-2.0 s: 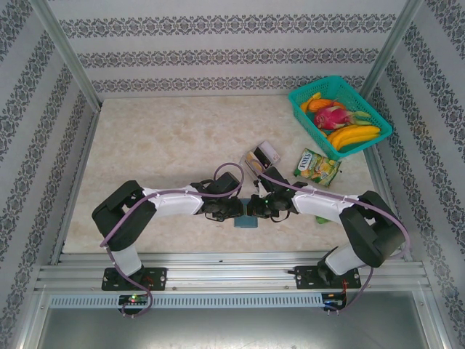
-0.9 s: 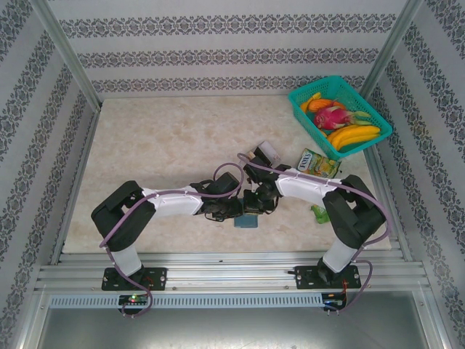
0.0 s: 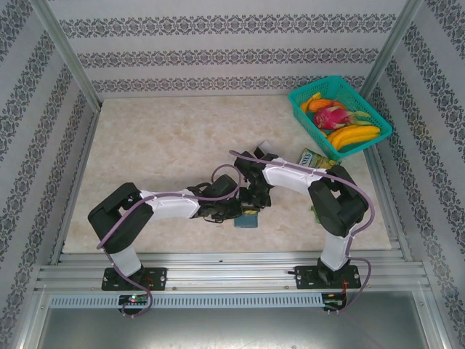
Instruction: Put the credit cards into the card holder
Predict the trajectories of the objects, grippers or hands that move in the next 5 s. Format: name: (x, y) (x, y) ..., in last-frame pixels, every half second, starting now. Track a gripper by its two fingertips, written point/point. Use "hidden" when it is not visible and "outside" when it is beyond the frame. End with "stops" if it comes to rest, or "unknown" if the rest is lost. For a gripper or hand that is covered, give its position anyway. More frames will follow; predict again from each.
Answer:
robot's right gripper: (249, 214)/(250, 214) (250, 212)/(250, 212) (250, 212)/(250, 212) (256, 206)/(257, 207) (252, 208)/(252, 208) (251, 210)/(251, 210) stops

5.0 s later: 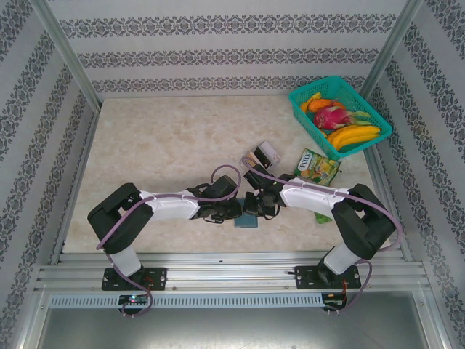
robot's left gripper: (235, 214)/(239, 214) (235, 215)/(239, 214) (235, 214)/(239, 214) (235, 215)/(239, 214) (235, 214)/(239, 214) (235, 214)/(239, 214) (235, 214)/(239, 214) (235, 215)/(239, 214) (235, 215)/(239, 214) (234, 214)/(240, 213) (229, 206)/(237, 204)
robot's right gripper: (250, 213)/(250, 213) (249, 213)/(249, 213) (249, 214)/(249, 214) (249, 214)/(249, 214) (250, 213)/(250, 213) (248, 209)/(248, 209) (249, 212)/(249, 212) (248, 212)/(248, 212) (248, 212)/(248, 212) (249, 211)/(249, 211) (259, 213)/(259, 213)

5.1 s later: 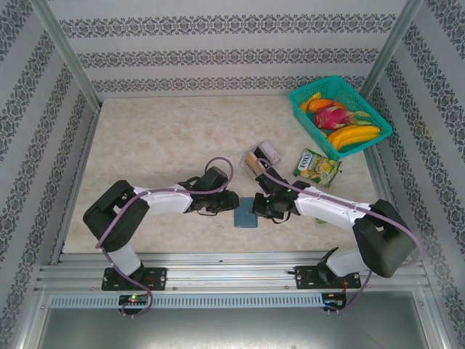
robot's right gripper: (257, 212)/(257, 212) (249, 212)/(249, 212) (247, 211)/(247, 211) (246, 211)/(246, 211) (246, 211)/(246, 211) (249, 210)/(250, 210) (249, 209)/(249, 210) (247, 211)/(247, 211) (247, 211)/(247, 211) (249, 209)/(249, 209) (250, 213)/(250, 213)

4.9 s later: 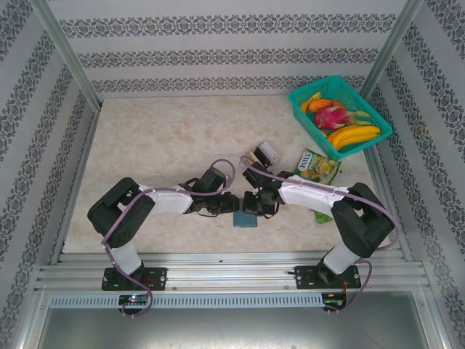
robot's left gripper: (234, 209)/(239, 208) (234, 209)/(239, 209) (234, 209)/(239, 209) (234, 209)/(239, 209) (234, 209)/(239, 209) (234, 209)/(239, 209) (234, 209)/(238, 209) (234, 209)/(238, 209) (230, 210)/(239, 209) (137, 179)/(164, 171) (124, 178)/(151, 174)
robot's right gripper: (249, 213)/(249, 213) (252, 215)/(252, 215) (249, 213)/(250, 213) (250, 210)/(250, 210) (249, 210)/(249, 210) (248, 210)/(248, 210) (247, 211)/(247, 211) (247, 212)/(247, 212) (255, 189)/(270, 188) (315, 181)/(341, 185) (299, 162)/(324, 161)

